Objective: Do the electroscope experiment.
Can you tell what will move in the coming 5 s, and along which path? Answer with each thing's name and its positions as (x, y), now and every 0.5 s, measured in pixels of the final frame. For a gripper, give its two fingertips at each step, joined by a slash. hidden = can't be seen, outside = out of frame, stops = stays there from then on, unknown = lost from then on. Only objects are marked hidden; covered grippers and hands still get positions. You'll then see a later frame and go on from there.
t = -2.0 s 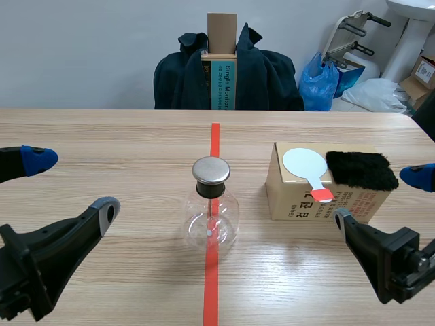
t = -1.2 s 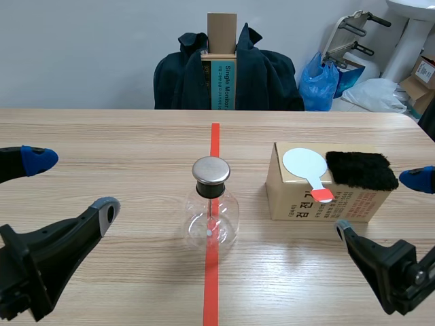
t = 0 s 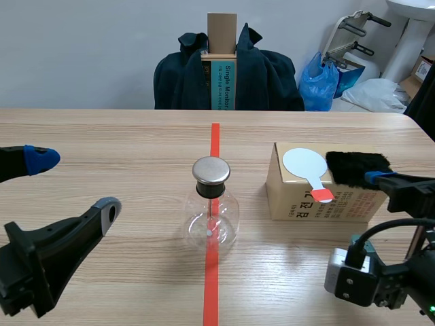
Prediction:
white round paddle with red-taped handle: (309, 172) (309, 172) (309, 172) (308, 172) (321, 153) (352, 106) hidden hidden hidden hidden hidden
robot's left gripper: (47, 150)/(102, 186) (47, 150)/(102, 187) (47, 150)/(102, 186) (47, 150)/(102, 186) (47, 150)/(102, 187) (47, 150)/(102, 187) (48, 155)/(103, 192) (82, 211)/(82, 211) (140, 222)/(140, 222) (155, 220)/(155, 220) (162, 224)/(162, 224)
robot's right gripper: (355, 233)/(372, 176) (320, 216)/(327, 164) (312, 215)/(319, 163) (317, 200)/(320, 176) (316, 190)/(316, 189) (367, 133)/(367, 132) outside outside outside outside (288, 72)/(289, 70)

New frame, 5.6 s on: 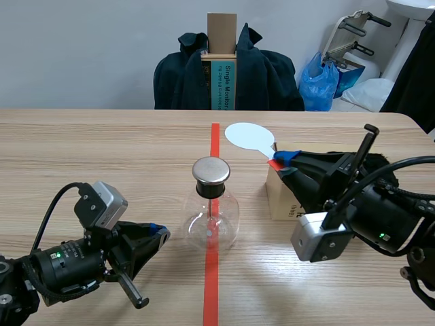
white round paddle with red-taped handle: (255, 143) (242, 153) (226, 167) (227, 167) (242, 151) (258, 142) (246, 151) (234, 159) (236, 157) (237, 155) hidden
robot's right gripper: (276, 159)/(277, 158) (268, 167)/(268, 166) (255, 188)/(255, 187) (253, 192)/(253, 191) (266, 168)/(266, 167) (283, 153)/(284, 152) (268, 167)/(268, 166) (258, 182)/(258, 181) (255, 187)/(255, 186) (255, 187)/(255, 186) (295, 138)/(295, 137)

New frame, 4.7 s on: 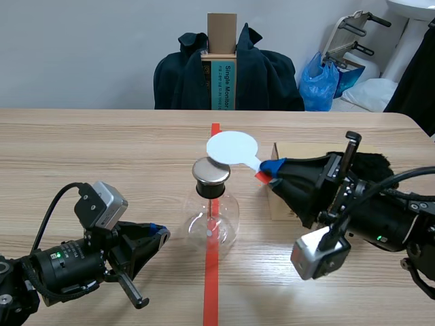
white round paddle with red-taped handle: (238, 154) hidden hidden hidden hidden hidden (367, 168) (370, 170) (379, 171) (370, 173) (359, 174)
robot's left gripper: (163, 223)/(163, 223) (163, 221)/(163, 221) (160, 221)/(160, 221) (73, 192)/(73, 192) (32, 184)/(50, 227) (29, 175)/(56, 238) (29, 175)/(56, 238) (29, 175)/(56, 238) (29, 175)/(56, 238) (29, 175)/(57, 238) (30, 178)/(59, 240)
robot's right gripper: (263, 172)/(263, 171) (318, 125)/(319, 124) (399, 62)/(400, 60) outside outside (404, 143)/(405, 142) (371, 188)/(371, 187) (379, 190)/(379, 189) (379, 187)/(379, 186) (370, 194)/(370, 193) (373, 200)/(374, 198)

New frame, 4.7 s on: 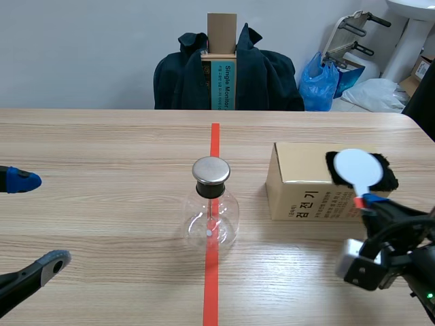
white round paddle with red-taped handle: (359, 175) (360, 173) (351, 177) (377, 174) (355, 177) (359, 176) (369, 176) hidden hidden hidden hidden
robot's left gripper: (29, 175)/(57, 238) (30, 179)/(59, 241) (30, 181)/(59, 243) (30, 181)/(59, 243) (30, 181)/(59, 243) (30, 181)/(59, 243) (30, 181)/(59, 243) (30, 181)/(59, 243) (30, 181)/(59, 243) (50, 216)/(50, 216) (145, 216)/(145, 216)
robot's right gripper: (364, 198)/(365, 197) (361, 199)/(361, 198) (357, 200)/(357, 200) (376, 198)/(377, 197) (360, 201)/(361, 200) (369, 200)/(369, 199) (364, 200)/(365, 199) (431, 157)/(431, 156) outside outside outside

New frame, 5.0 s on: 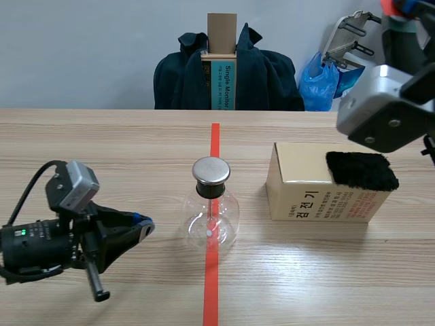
white round paddle with red-taped handle: hidden hidden (251, 108) (252, 140) (250, 148) (226, 157) (218, 164) (223, 164) (235, 160) (257, 151) (226, 164)
robot's left gripper: (145, 216)/(145, 216) (160, 213)/(160, 213) stops
robot's right gripper: outside (304, 46)/(305, 44) (262, 141)/(262, 140) (264, 158)/(265, 157) (275, 163)/(276, 162) (247, 179)/(247, 178) (233, 195)/(233, 194) (231, 198)/(232, 197) (262, 173)/(262, 172) (278, 165)/(279, 164) (246, 185)/(246, 184)

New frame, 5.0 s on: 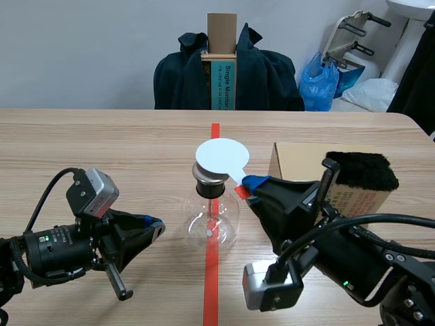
white round paddle with red-taped handle: (226, 164) (208, 177) (212, 175) (257, 149) (267, 145) (239, 156) (226, 163) (226, 163) (227, 162) (232, 159) (276, 142)
robot's right gripper: (246, 185)/(246, 184) (233, 199)/(233, 198) (234, 197)/(234, 196) (273, 166)/(274, 165) (285, 161)/(286, 160) (253, 178)/(253, 177) (245, 184)/(245, 183) (245, 184)/(245, 183) (245, 184)/(245, 183) (250, 181)/(250, 180) (285, 161)/(286, 160)

